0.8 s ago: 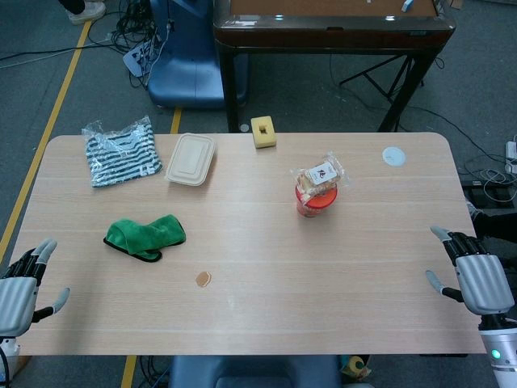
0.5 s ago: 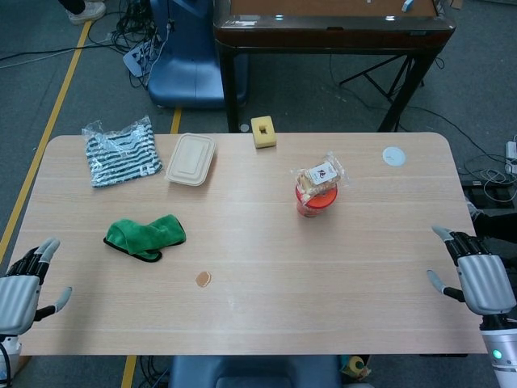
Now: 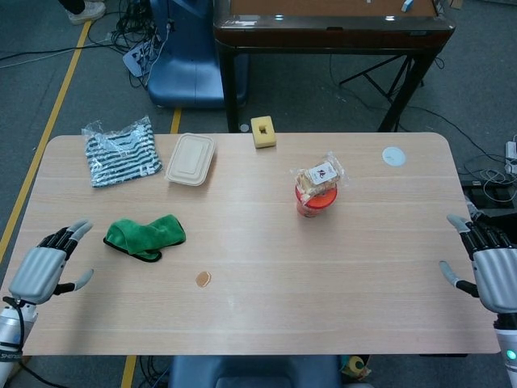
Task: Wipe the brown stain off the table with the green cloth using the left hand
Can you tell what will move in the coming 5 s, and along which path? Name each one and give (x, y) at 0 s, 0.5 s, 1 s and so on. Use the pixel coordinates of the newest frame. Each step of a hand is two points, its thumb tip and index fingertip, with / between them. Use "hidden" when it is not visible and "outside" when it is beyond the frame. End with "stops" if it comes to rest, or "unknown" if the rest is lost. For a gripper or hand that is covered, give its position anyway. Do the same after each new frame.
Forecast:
green cloth: (145, 237) (145, 237) (145, 237) (145, 237) (147, 237) (154, 244) (174, 262) (201, 289) (187, 269) (188, 269) (203, 288)
left robot hand: (92, 271)/(91, 224) (120, 248)/(130, 205) (129, 245)/(143, 205) (136, 246)/(147, 213) (141, 248)/(148, 224) (153, 259)/(158, 237) (175, 281)/(183, 258) (201, 311)/(212, 289) (184, 275)/(192, 255) (187, 278)/(195, 258) (204, 310)/(216, 288)
right robot hand: (441, 262)/(448, 216) (445, 264)/(452, 217) (444, 264)/(452, 217) (445, 264)/(452, 218) (447, 266)/(454, 220) (448, 268)/(454, 223) (449, 270)/(456, 226) (455, 271)/(464, 227) (455, 270)/(465, 226) (457, 270)/(467, 226) (459, 271)/(469, 227)

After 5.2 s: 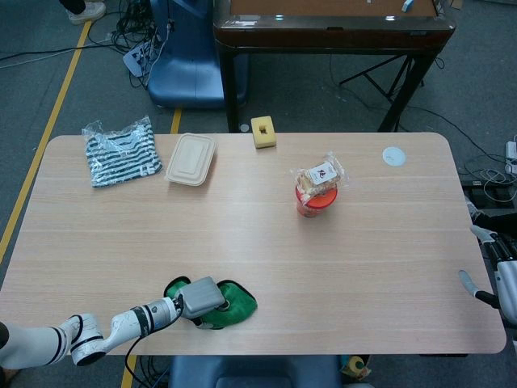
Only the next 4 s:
green cloth: (214, 302) (204, 287) (174, 257) (190, 280) (202, 301) (191, 264) (176, 227) stops
left robot hand: (212, 326)/(225, 305) (196, 289)/(206, 271) (170, 264)/(177, 243) (191, 305)/(203, 282) (199, 323)/(211, 302) (188, 272)/(193, 248) (166, 233)/(167, 204) (139, 235)/(136, 191) (103, 257)/(92, 209)
right robot hand: (460, 271)/(470, 227) (459, 271)/(469, 227) (456, 271)/(465, 226) (458, 272)/(468, 228) (462, 273)/(473, 229) (459, 273)/(470, 229) (455, 272)/(465, 228) (448, 269)/(455, 226) (430, 273)/(430, 229)

